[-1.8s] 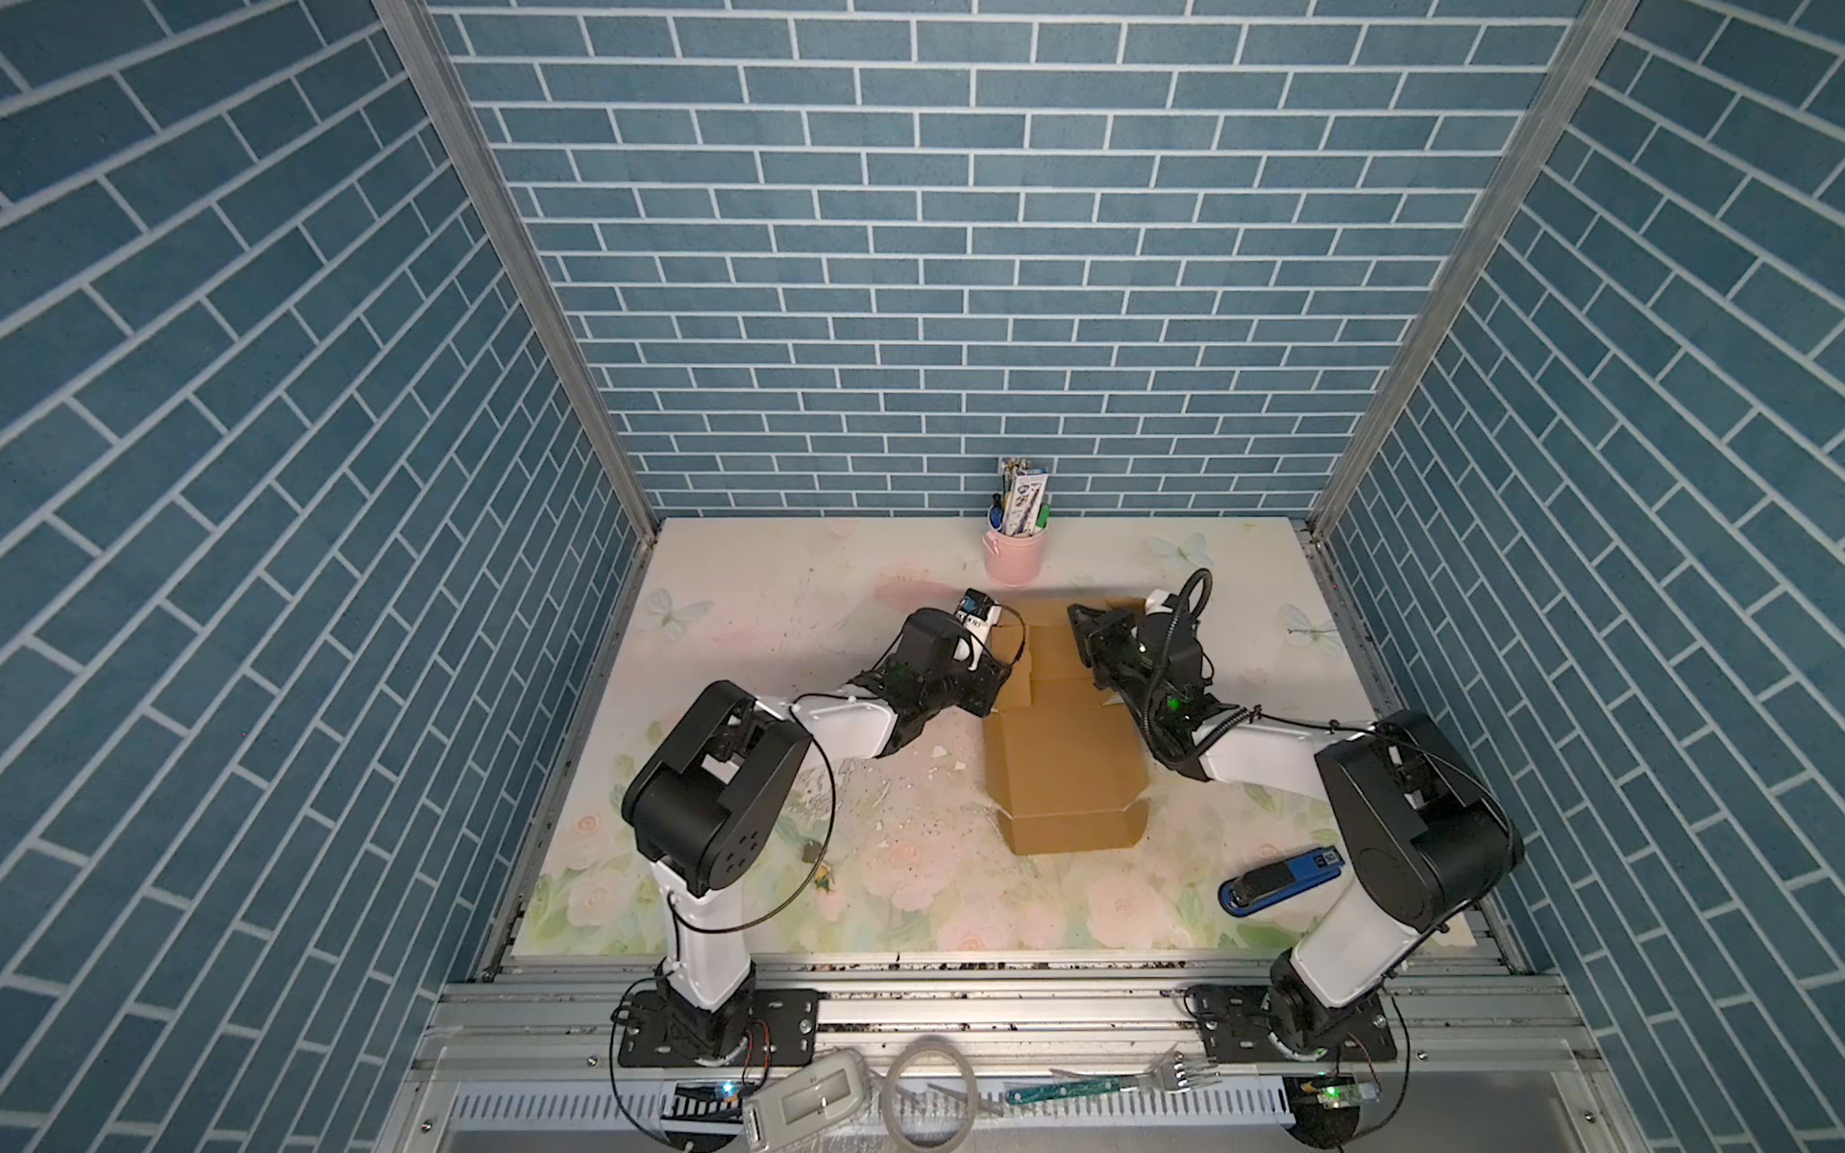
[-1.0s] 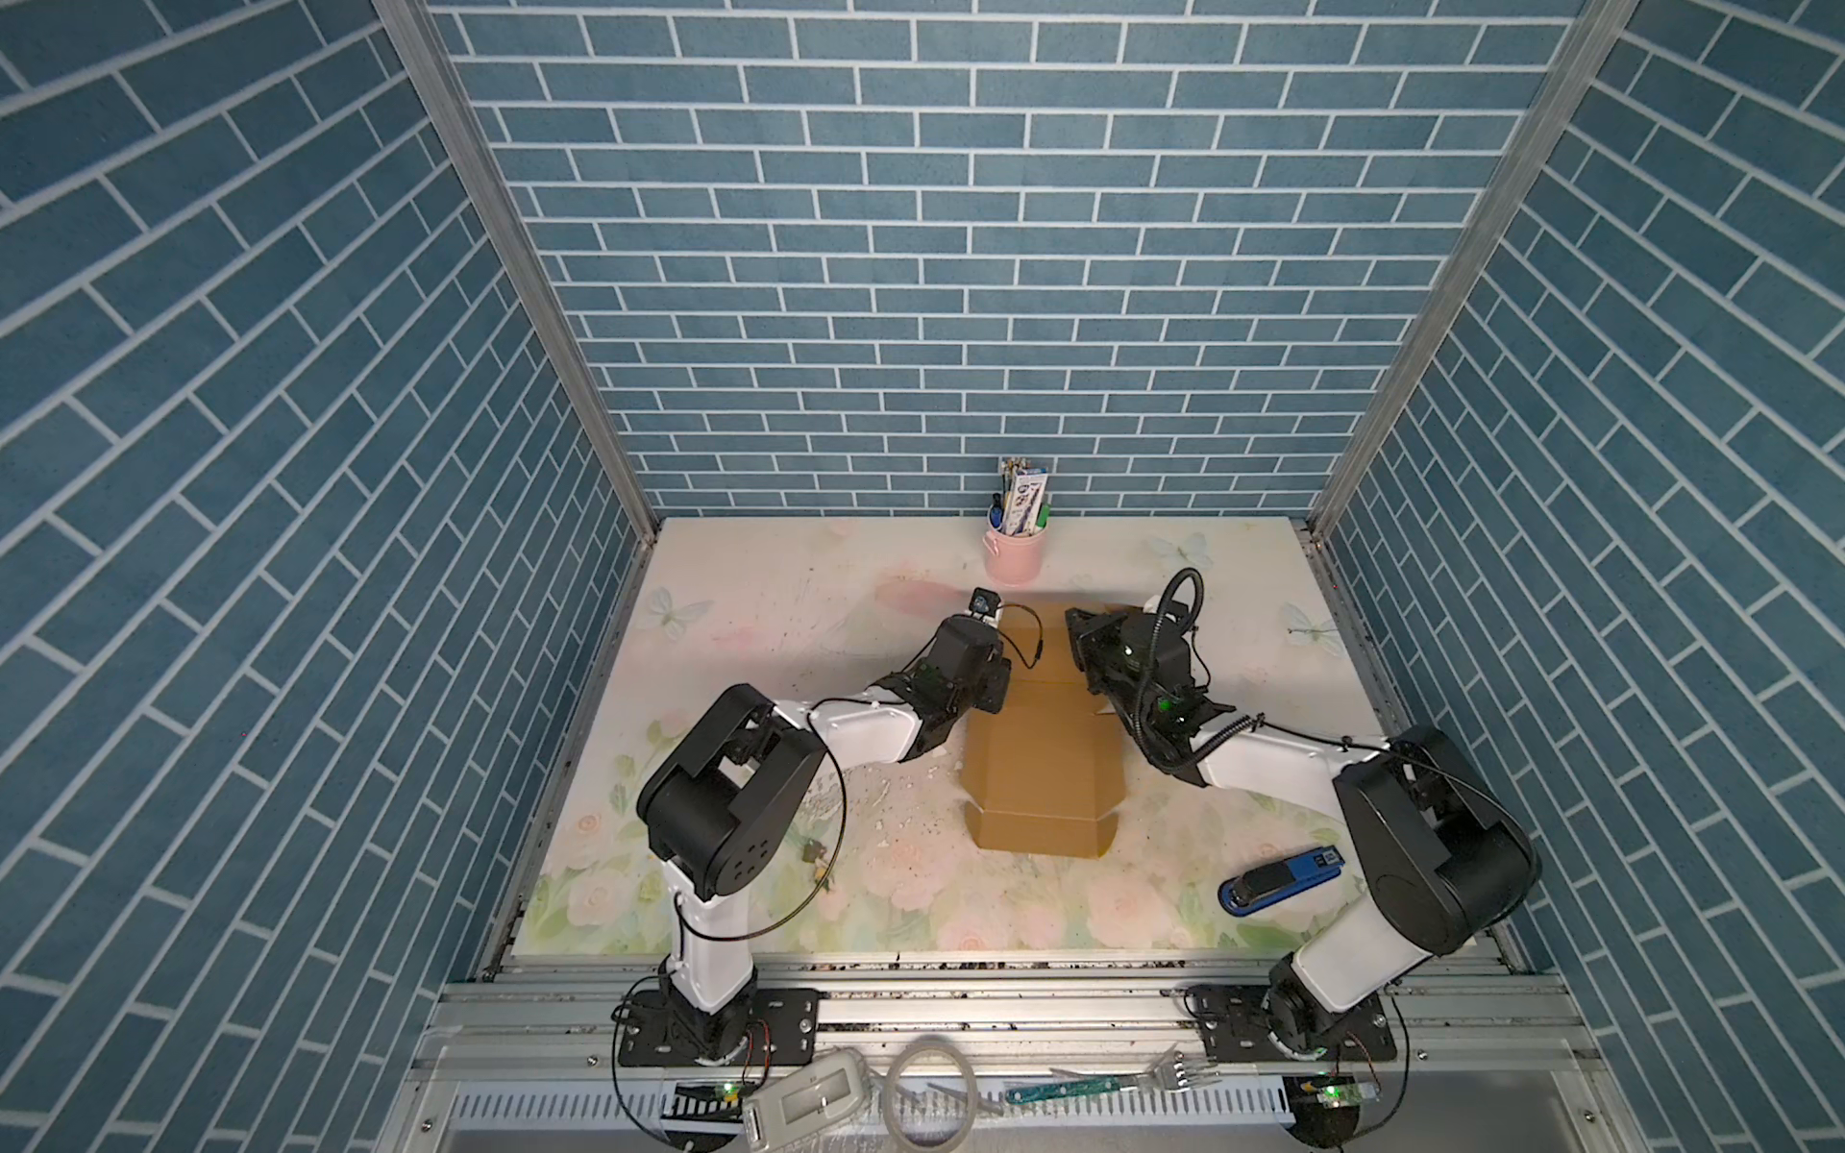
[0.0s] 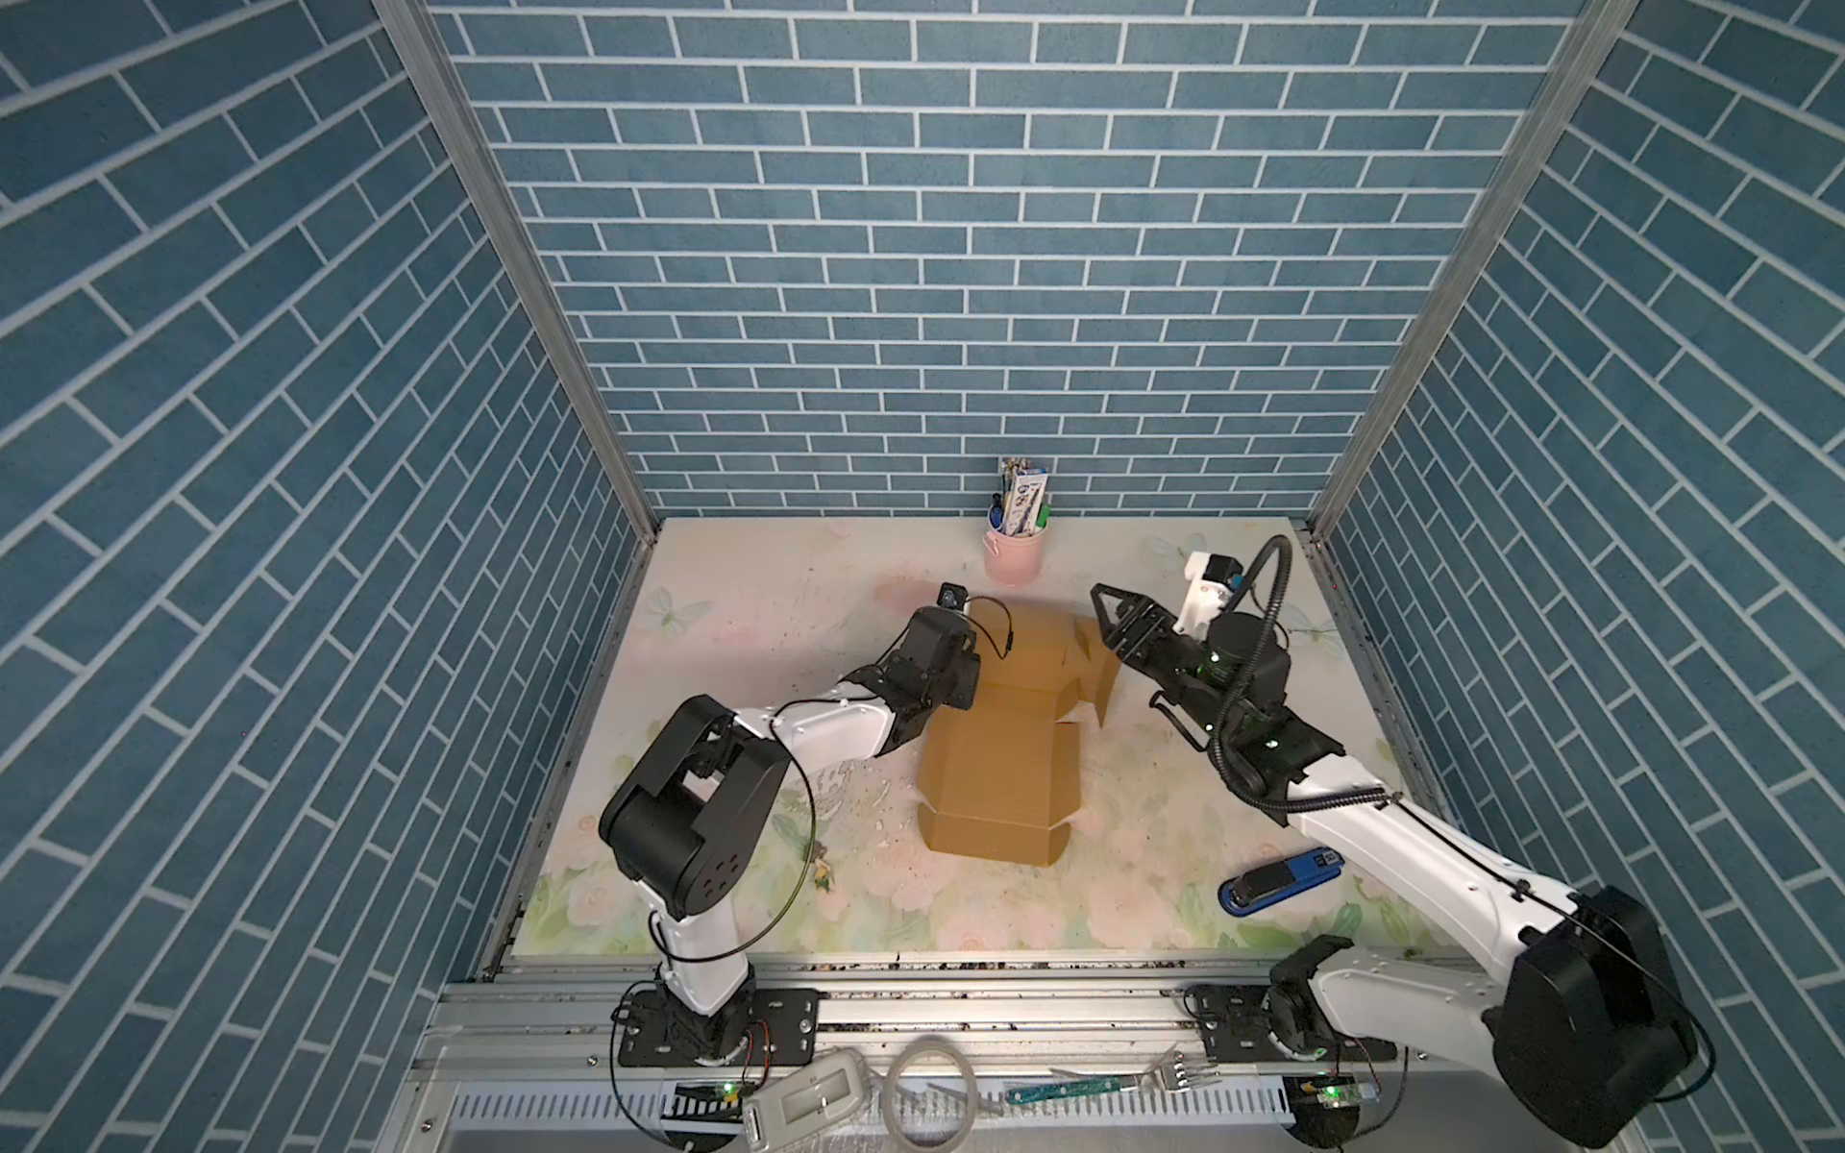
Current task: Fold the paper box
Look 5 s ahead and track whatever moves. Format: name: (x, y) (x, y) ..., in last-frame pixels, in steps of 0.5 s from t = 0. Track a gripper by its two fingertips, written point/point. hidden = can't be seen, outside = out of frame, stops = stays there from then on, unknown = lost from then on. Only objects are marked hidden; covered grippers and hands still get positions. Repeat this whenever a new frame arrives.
robot's right gripper: (1100, 588)/(1123, 603) (1130, 638)/(1162, 651) (1099, 665)/(1124, 669) (1065, 677)/(1085, 669) (1043, 684)/(1064, 670) (1042, 683)/(1064, 668) (1052, 662)/(1075, 650) (1051, 659)/(1073, 646) (1056, 655)/(1081, 639) (1103, 636)/(1130, 622) (1137, 660)/(1155, 657)

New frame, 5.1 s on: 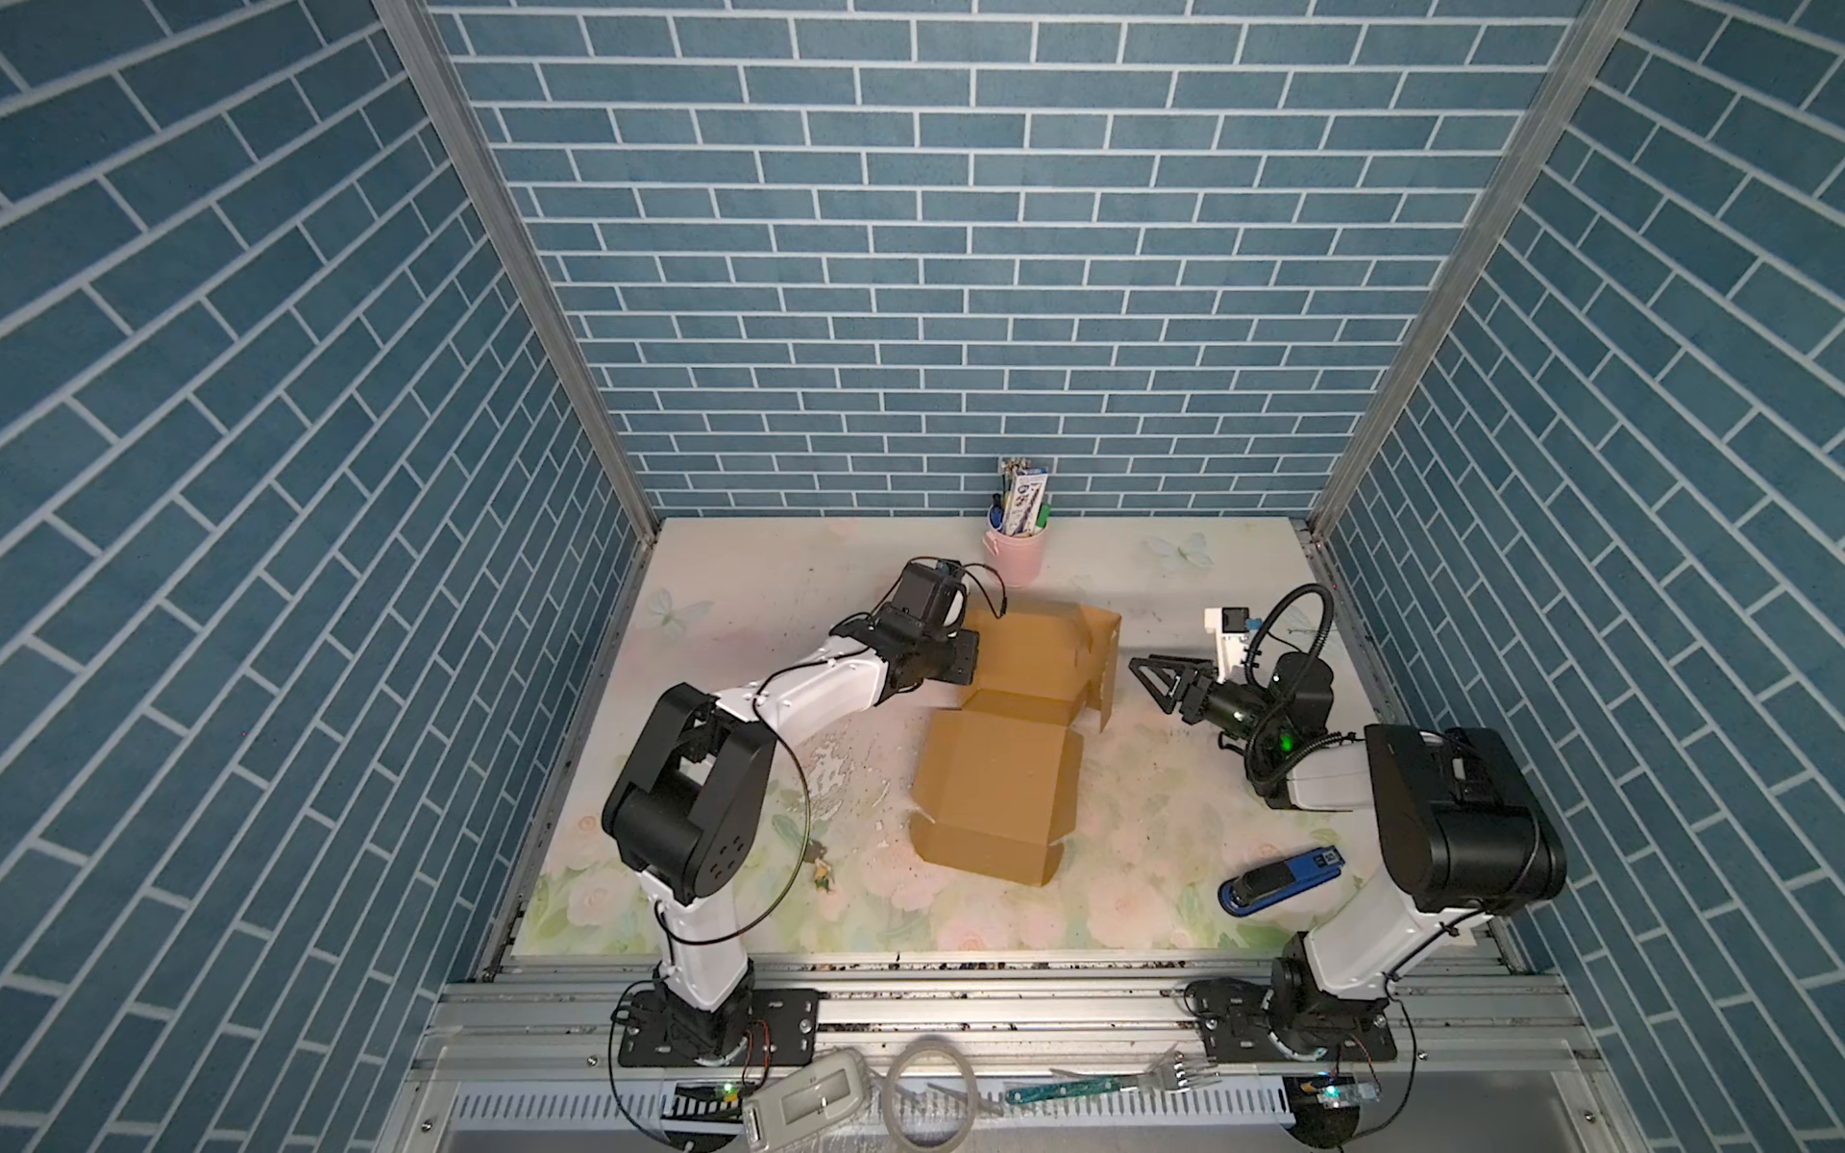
brown cardboard box: (1012, 738) (1018, 738) (1009, 744) (1023, 736) (1038, 729) (1047, 723) (1052, 718) (1044, 720) (1032, 725) stops
robot's right gripper: (1131, 662)/(1146, 660) (1094, 669)/(1104, 660) (1077, 671)/(1089, 661) (1071, 669)/(1092, 663) (1092, 649)/(1103, 648) (1094, 639)/(1095, 640) (1102, 634)/(1103, 634) (1100, 640)/(1120, 642) (1076, 663)/(1119, 659) (1082, 658)/(1119, 655) (1081, 646)/(1090, 646)

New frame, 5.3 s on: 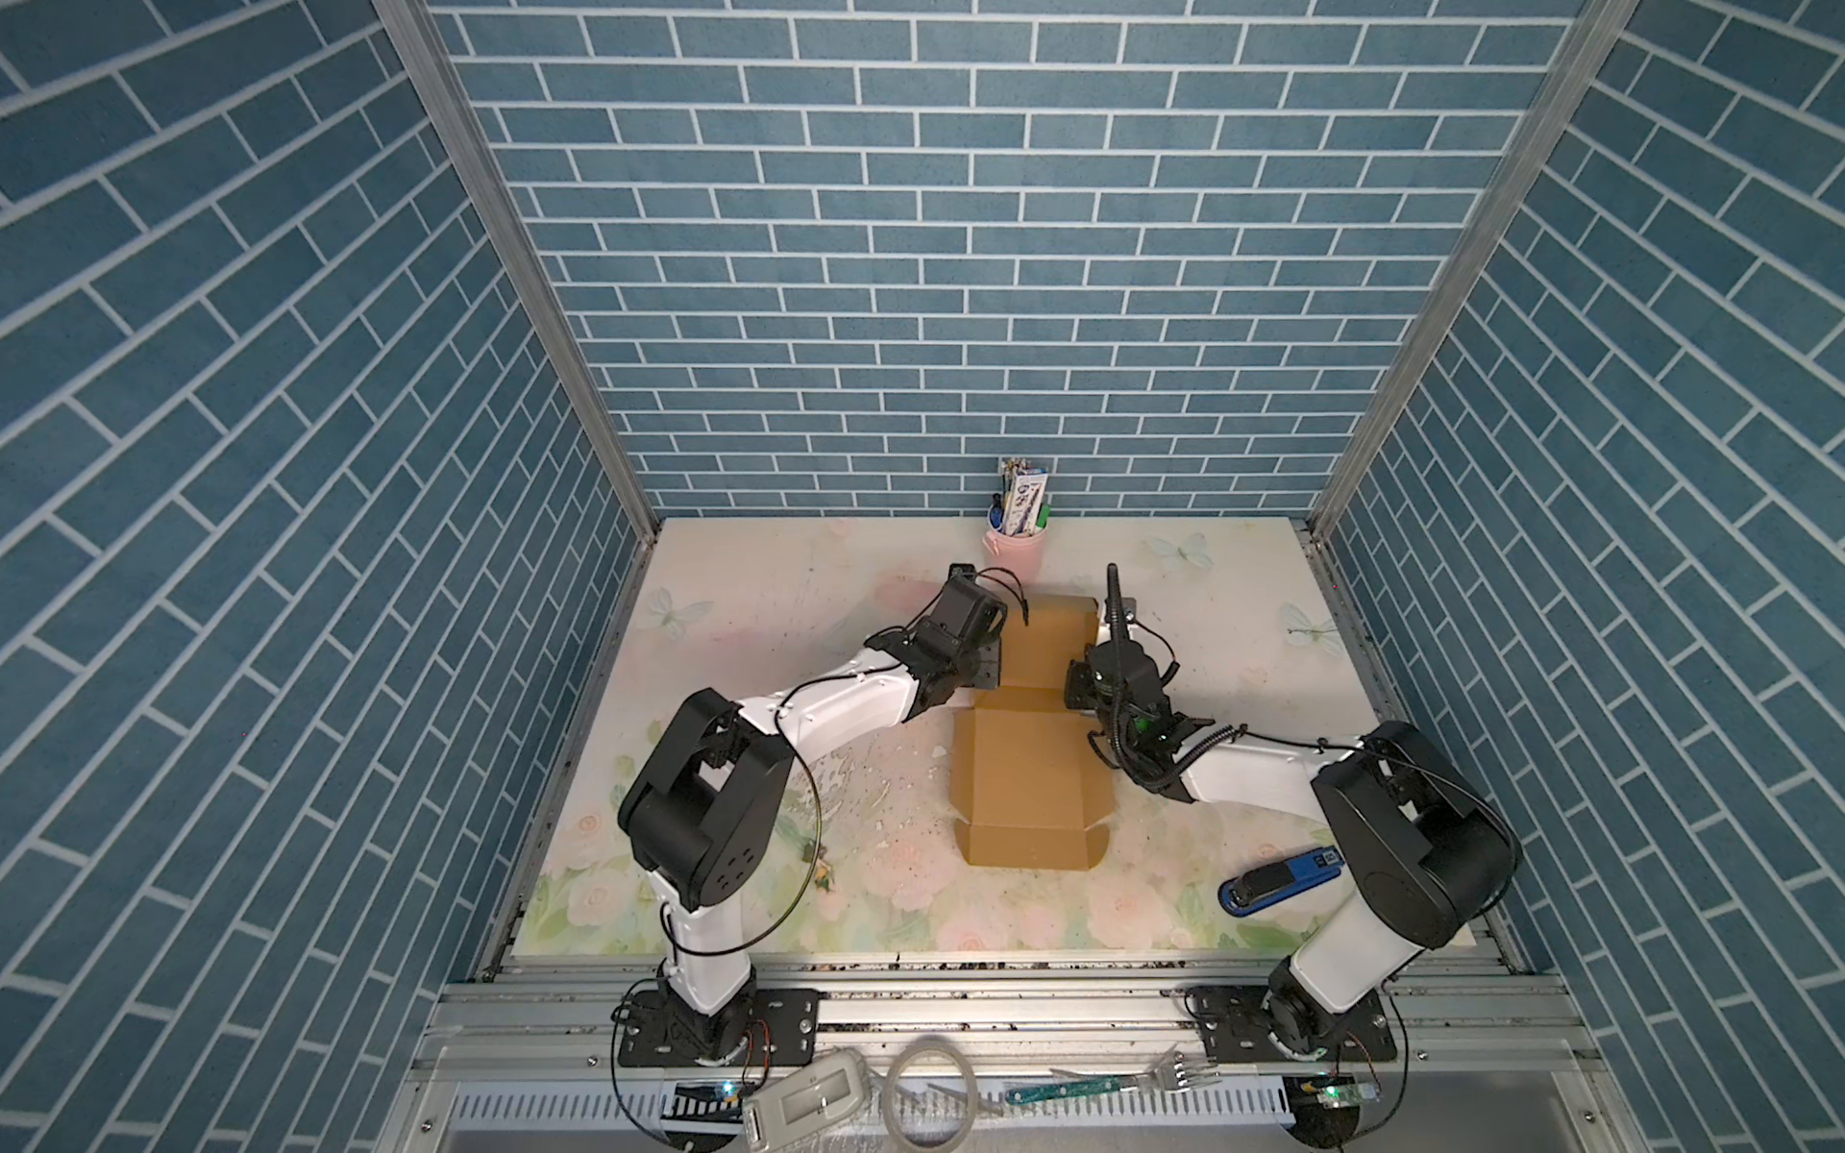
brown cardboard box: (1035, 729) (1032, 732) (1032, 734) (1032, 735) (1026, 730) (1022, 737) (1013, 761) (1003, 778) stops
robot's left gripper: (967, 650)/(983, 651) (969, 659)/(984, 661) (973, 648)/(985, 650) (975, 643)/(988, 645) (975, 634)/(978, 634) (970, 635)/(973, 636) (967, 669)/(969, 670) (963, 687)/(967, 689) (946, 677)/(957, 683) (955, 675)/(982, 687) (958, 675)/(983, 682)
robot's right gripper: (1090, 648)/(1091, 648) (1092, 646)/(1093, 646) (1091, 649)/(1092, 650) (1090, 653)/(1091, 653) (1087, 647)/(1088, 648) (1081, 649)/(1082, 650) (1079, 681)/(1080, 681) (1071, 703)/(1072, 703) stops

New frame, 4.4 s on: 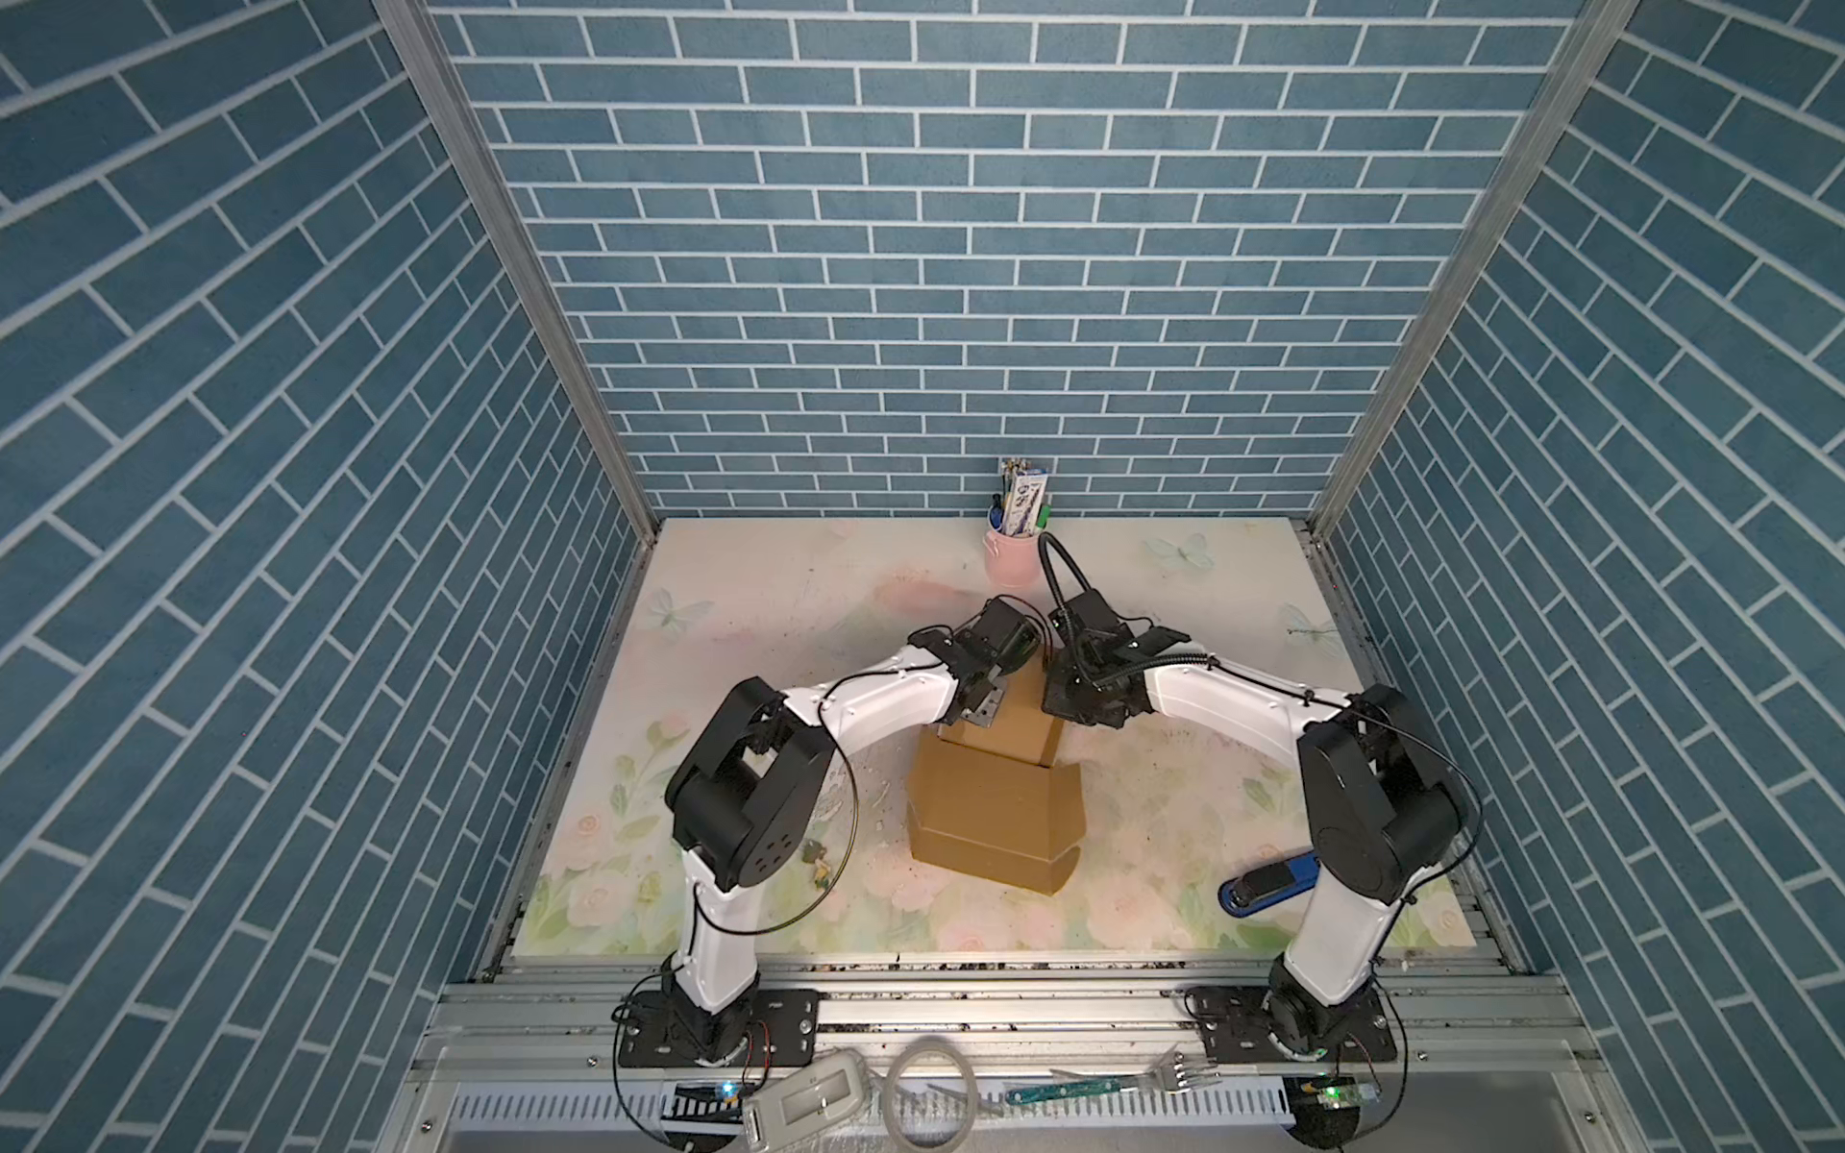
brown cardboard box: (1000, 773) (997, 774) (993, 775) (987, 777) (980, 780) (974, 785) (971, 790) (976, 791) (978, 793) (980, 793) (963, 752)
robot's left gripper: (947, 681)/(971, 693) (959, 673)/(988, 682) (956, 683)/(975, 689) (951, 686)/(962, 690) (944, 705)/(952, 708) (951, 708)/(953, 709) (964, 712)/(966, 713) (982, 717)/(984, 719) (985, 715)/(987, 716) (986, 714)/(992, 718) (972, 651)/(1010, 667)
robot's right gripper: (1061, 706)/(1063, 706) (1061, 706)/(1063, 706) (1060, 708)/(1062, 709) (1052, 718)/(1053, 718) (1047, 733)/(1048, 733) (1038, 729)/(1058, 735) (1058, 680)/(1095, 687) (1063, 690)/(1094, 687) (1048, 708)/(1073, 701) (1052, 724)/(1063, 720) (1062, 719)/(1063, 719)

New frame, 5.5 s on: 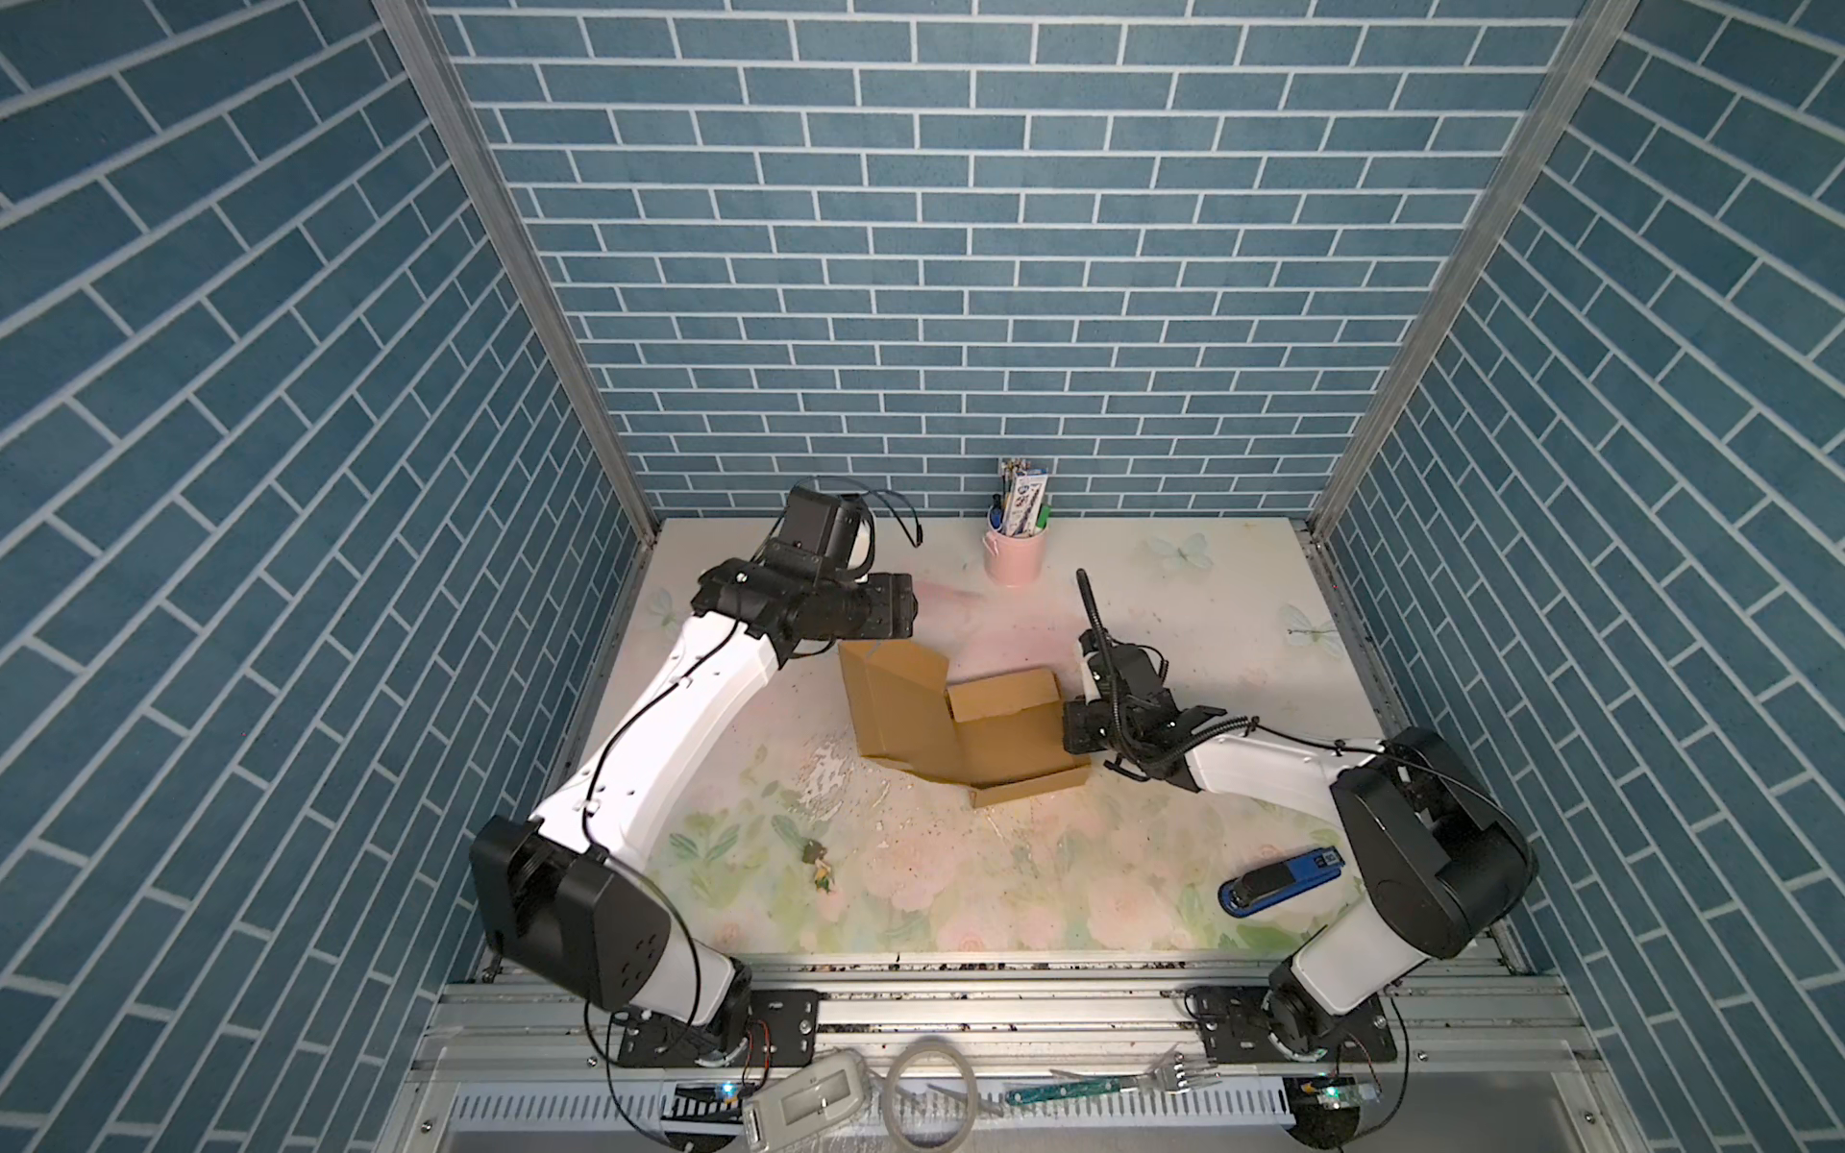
robot's left gripper: (855, 610)/(914, 608) (833, 655)/(890, 646) (867, 640)/(887, 638) (878, 646)/(879, 646) (891, 625)/(892, 625) (918, 652)/(919, 653) (936, 621)/(937, 622) stops
robot's right gripper: (1071, 712)/(1072, 712) (1084, 710)/(1084, 710) (1083, 711)/(1084, 711) (1083, 712)/(1083, 712) (1077, 711)/(1114, 712) (1053, 696)/(1081, 688) (1047, 730)/(1070, 719) (1044, 729)/(1064, 719) (1041, 734)/(1046, 731) stops

